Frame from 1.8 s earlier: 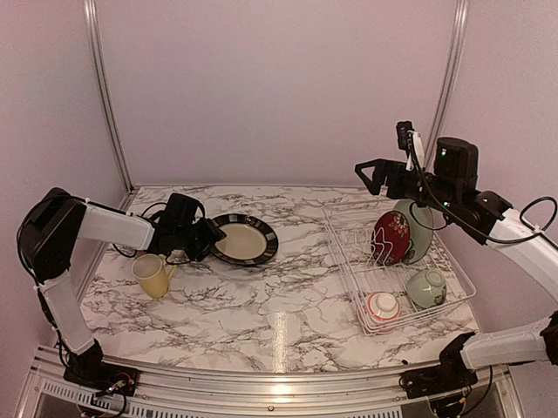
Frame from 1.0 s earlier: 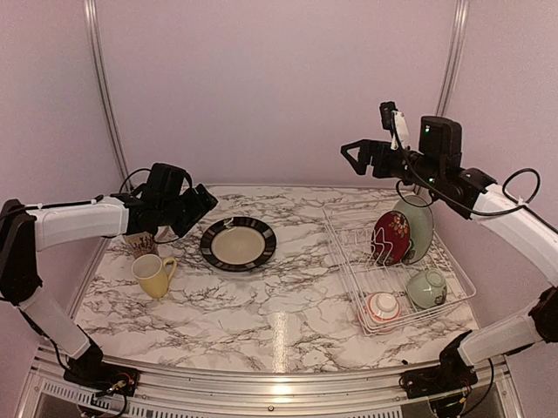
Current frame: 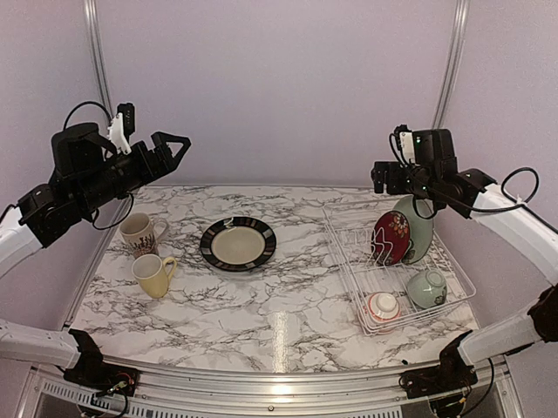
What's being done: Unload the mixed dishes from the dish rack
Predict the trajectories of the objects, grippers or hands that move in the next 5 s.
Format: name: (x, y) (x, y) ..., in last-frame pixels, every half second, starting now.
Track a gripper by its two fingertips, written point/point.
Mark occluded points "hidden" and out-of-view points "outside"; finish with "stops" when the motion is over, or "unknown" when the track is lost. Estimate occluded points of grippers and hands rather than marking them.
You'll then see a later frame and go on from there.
pale green flower plate: (411, 231) (411, 231) (411, 231) (411, 231) (408, 228) (420, 217) (427, 194) (400, 178) (332, 184) (306, 181) (295, 184)
robot's left gripper: (162, 157)/(188, 142) (157, 161)/(182, 151) (163, 177)/(187, 167) (166, 172)/(187, 162) (170, 174)/(191, 163) (176, 178)/(198, 166) (182, 182)/(204, 169) (200, 184)/(219, 168) (238, 194)/(251, 175) (250, 196)/(261, 178) (259, 194)/(265, 185)
robot's right gripper: (373, 174)/(408, 173) (429, 196)/(461, 203) (423, 214)/(447, 219) (420, 213)/(434, 216) (419, 216)/(423, 216) (431, 208)/(435, 208) (447, 187)/(451, 187) (422, 157)/(425, 159) (349, 180)/(350, 182) (330, 174)/(331, 176) (317, 181)/(318, 183)

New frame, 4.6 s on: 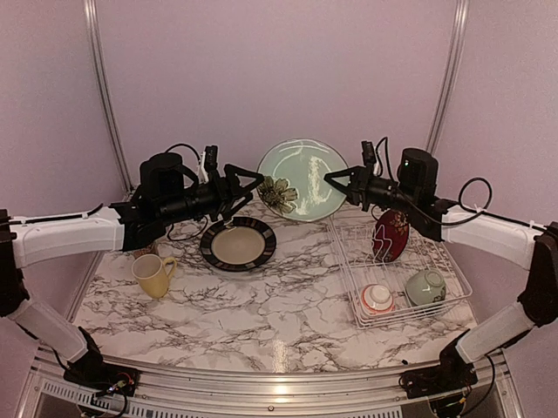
pale green flower plate: (303, 180) (294, 185) (289, 190) (269, 199) (241, 208) (228, 214) (228, 226) (230, 228) (230, 231) stops
robot's left gripper: (252, 196)/(263, 179) (260, 193)/(265, 185) (259, 193)/(260, 192) (243, 207)/(243, 205) (211, 215)/(212, 214) (206, 221)/(207, 220) (209, 231)/(210, 230) (213, 234)/(214, 232) (209, 240)/(217, 230) (208, 240)/(216, 230) (203, 241)/(216, 227)
robot's right gripper: (326, 177)/(327, 179) (317, 181)/(318, 184) (314, 182)/(315, 186) (313, 171)/(324, 188) (355, 157)/(374, 170) (366, 162)/(388, 173) (369, 163)/(393, 174) (371, 162)/(395, 173) stops

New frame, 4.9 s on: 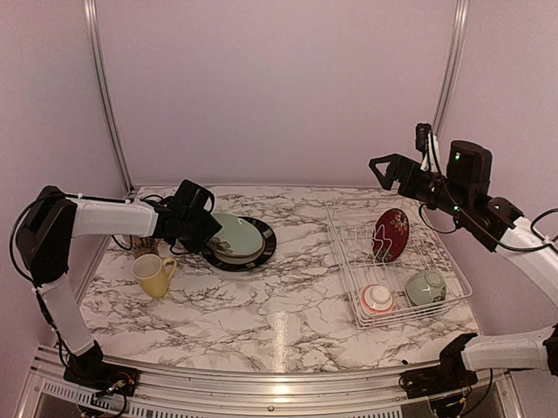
pale green flower plate: (228, 234) (229, 237) (234, 240) stops
red floral plate: (391, 235) (391, 235) (391, 235) (391, 235) (391, 235) (392, 234) (406, 214) (381, 181) (310, 179) (292, 180) (282, 187)
robot's left gripper: (204, 241)/(216, 228) (198, 242)/(217, 222) (194, 238)/(216, 217) (193, 216)/(220, 195) (195, 176)/(218, 156) (207, 179)/(226, 161) (214, 182)/(231, 164) (245, 188)/(258, 169) (268, 200)/(279, 182) (266, 190)/(270, 184) (259, 194)/(261, 193)
robot's right gripper: (372, 162)/(398, 172) (379, 162)/(409, 170) (391, 182)/(423, 187) (398, 205)/(421, 208) (397, 218)/(410, 219) (401, 225)/(405, 225) (420, 204)/(423, 204) (396, 170)/(398, 171) (326, 170)/(327, 171) (309, 172)/(310, 174) (308, 176)/(311, 180)

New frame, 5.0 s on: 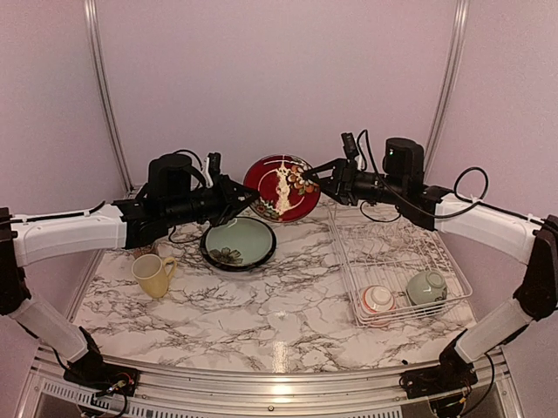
red floral plate: (282, 188) (241, 205) (234, 220) (232, 235) (235, 238) stops
robot's left gripper: (256, 195)/(257, 194) (219, 214)/(221, 212) (215, 227)/(217, 225) (214, 243)/(215, 241) (218, 245)/(219, 244) (218, 248)/(224, 241) (213, 249)/(226, 236) (203, 240)/(220, 224) (217, 213)/(238, 198) (225, 202)/(247, 187) (227, 203)/(250, 189)
robot's right gripper: (307, 175)/(314, 184) (343, 161)/(364, 171) (361, 163)/(387, 169) (364, 166)/(390, 172) (365, 165)/(391, 171) (366, 167)/(392, 172) (369, 176)/(398, 181) (369, 204)/(401, 205) (372, 280)/(400, 278) (369, 296)/(393, 293) (369, 298)/(392, 294)

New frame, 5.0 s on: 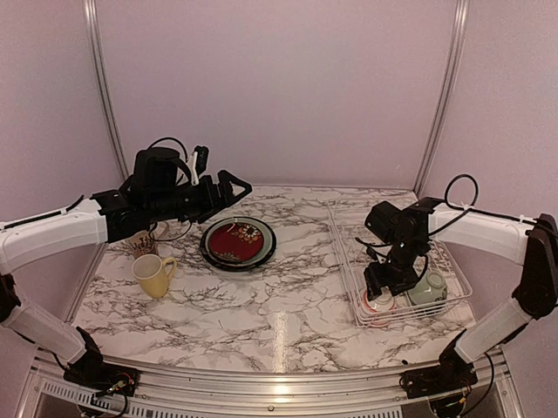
orange and white patterned bowl: (378, 306) (380, 302) (381, 295) (386, 255) (359, 203) (318, 198) (280, 196) (258, 207) (227, 232) (210, 276) (215, 293)
robot's left gripper: (227, 203)/(250, 189) (225, 201)/(249, 187) (227, 198)/(251, 183) (236, 203)/(259, 188) (252, 199)/(270, 181) (271, 205)/(284, 185) (277, 196)/(283, 181) (273, 190)/(273, 189) (232, 221)/(234, 220) (230, 276)/(232, 276) (232, 300)/(234, 301)
robot's right gripper: (369, 298)/(392, 294) (374, 294)/(390, 290) (377, 286)/(393, 282) (393, 248)/(410, 248) (366, 195)/(381, 198) (310, 190)/(321, 195) (292, 186)/(299, 194) (283, 189)/(288, 197) (277, 187)/(291, 196) (326, 168)/(349, 174) (330, 180)/(355, 184)

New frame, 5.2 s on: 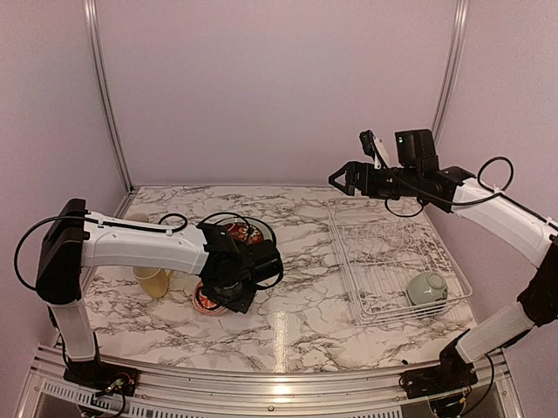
robot's left gripper: (228, 300)/(235, 303) (224, 296)/(243, 304) (233, 263)/(258, 269) (211, 223)/(238, 223) (207, 231)/(232, 232) (202, 227)/(231, 228) (202, 227)/(232, 228) (202, 227)/(232, 228) (205, 230)/(235, 231) stops
robot's right gripper: (331, 180)/(355, 185) (345, 187)/(372, 190) (390, 230)/(424, 231) (407, 268)/(438, 268) (419, 274)/(449, 281) (422, 271)/(448, 280) (425, 275)/(446, 282) (424, 275)/(445, 283) (423, 276)/(444, 285) stops

